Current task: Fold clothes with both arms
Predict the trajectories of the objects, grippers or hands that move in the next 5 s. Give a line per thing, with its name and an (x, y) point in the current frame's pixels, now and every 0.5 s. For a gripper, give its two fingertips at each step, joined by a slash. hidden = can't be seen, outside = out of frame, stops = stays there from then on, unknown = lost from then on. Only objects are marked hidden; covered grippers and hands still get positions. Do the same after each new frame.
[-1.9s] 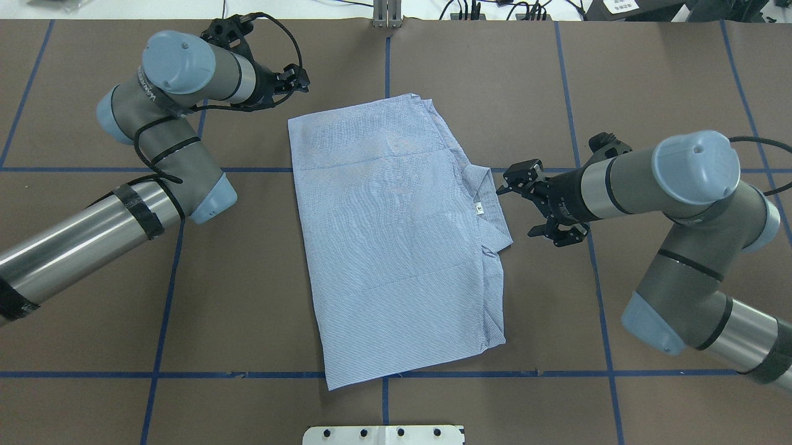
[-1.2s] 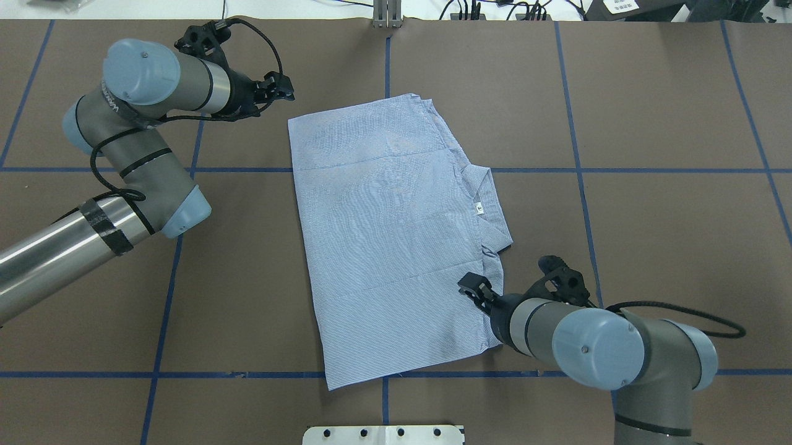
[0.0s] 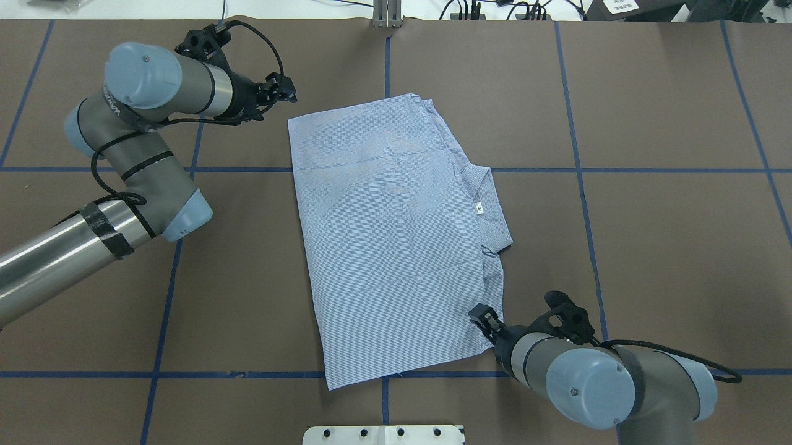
light blue striped shirt: (396, 239) (396, 239) (395, 242) (395, 246) (396, 249) (397, 253) (397, 253) (397, 253) (397, 253) (396, 248) (394, 222)
robot's left gripper: (263, 114)/(294, 98) (263, 114)/(294, 98) (258, 123)/(289, 107) (259, 197)/(288, 177) (276, 319)/(305, 295) (289, 366)/(317, 343) (294, 384)/(320, 363) (298, 390)/(321, 372) (307, 391)/(315, 384) (318, 386)/(318, 386) (319, 300)/(319, 300)
robot's right gripper: (476, 318)/(503, 352) (479, 327)/(490, 342) (480, 337)/(481, 339) (472, 361)/(473, 362) (470, 364)/(470, 366) (469, 364)/(470, 365) (468, 364)/(469, 365) (467, 364)/(468, 366) (467, 364)/(468, 366) (464, 354)/(465, 356) (465, 282)/(465, 284)

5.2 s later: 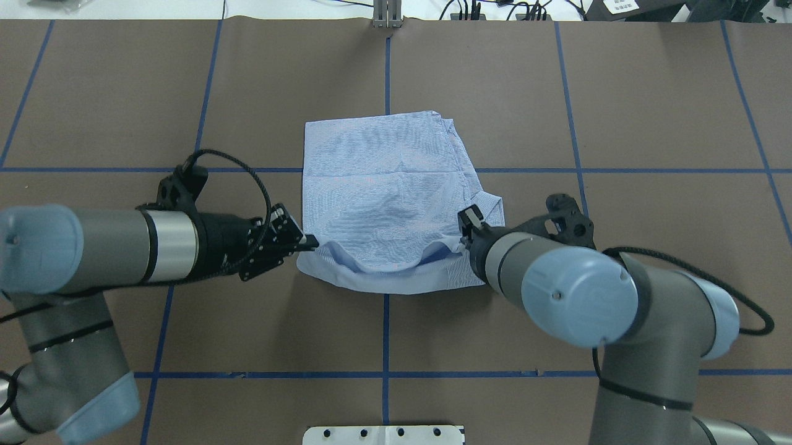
light blue striped shirt: (392, 206) (401, 190) (398, 178) (395, 168) stops
robot's left gripper: (315, 245)/(316, 244) (312, 156)/(313, 156) (315, 131)/(316, 130) (314, 117)/(315, 117) (303, 109)/(313, 100) (281, 108)/(311, 83) (224, 109)/(261, 103) (71, 77)/(110, 90) outside outside outside
robot's right gripper: (467, 240)/(468, 242) (476, 165)/(477, 166) (452, 118)/(453, 119) (445, 102)/(446, 103) (434, 89)/(439, 97) (438, 53)/(461, 86) (529, 55)/(567, 76) (688, 45)/(733, 51) outside outside outside

